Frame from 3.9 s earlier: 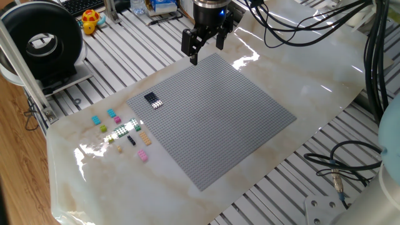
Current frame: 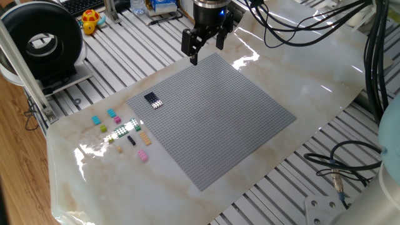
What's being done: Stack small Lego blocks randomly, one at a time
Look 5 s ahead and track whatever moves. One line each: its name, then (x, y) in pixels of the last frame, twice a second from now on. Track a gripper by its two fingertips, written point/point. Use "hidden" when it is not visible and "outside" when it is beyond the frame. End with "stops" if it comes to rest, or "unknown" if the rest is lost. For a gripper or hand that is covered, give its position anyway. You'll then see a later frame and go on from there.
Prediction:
gripper: (194, 62)/(218, 49) (194, 62)/(218, 49) (194, 62)/(218, 49) (200, 60)/(203, 58) (195, 61)/(198, 58) (179, 64)/(182, 62) (176, 67)/(179, 65) (165, 72)/(169, 70) (158, 84)/(166, 80) (147, 94)/(160, 87) (141, 101)/(152, 96)

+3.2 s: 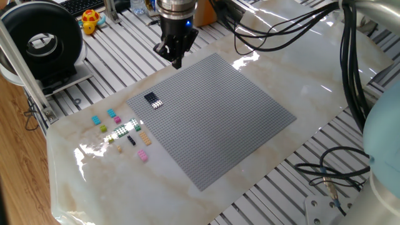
gripper: (174, 67)/(178, 65) (159, 77)/(163, 74) (154, 87)/(166, 81) (145, 97)/(157, 91) (138, 106)/(149, 100) (134, 113)/(147, 106) (134, 118)/(146, 112) (135, 119)/(147, 113) (136, 126)/(148, 120) (136, 131)/(149, 125) (135, 137)/(147, 131)

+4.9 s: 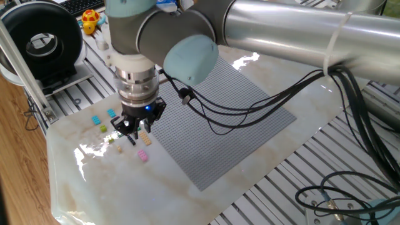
gripper: (135, 136)/(147, 130) (134, 142)/(146, 136) (135, 146)/(146, 140) (136, 150)/(147, 145) (136, 153)/(147, 148) (136, 153)/(146, 148) (136, 154)/(146, 149) (136, 154)/(146, 150) (142, 151)/(143, 151) (145, 149)/(145, 149) (140, 148)/(141, 148)

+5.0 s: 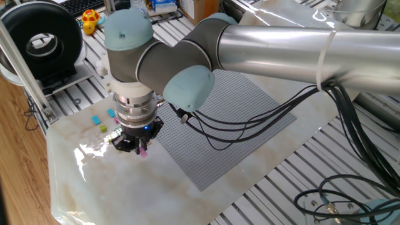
light pink Lego brick: (143, 152) (146, 145) (150, 134) (155, 119) (162, 107) (169, 102) (173, 99) (173, 100) (169, 104) (168, 107) (167, 108)
gripper: (140, 149)/(141, 149) (143, 145)/(144, 145) (147, 134)/(148, 133) (150, 120)/(151, 120) (158, 106)/(158, 106) (168, 98)/(168, 98) (170, 97)/(170, 97) (170, 98)/(170, 98) (165, 102)/(166, 102) (166, 105)/(166, 105) (164, 105)/(165, 105)

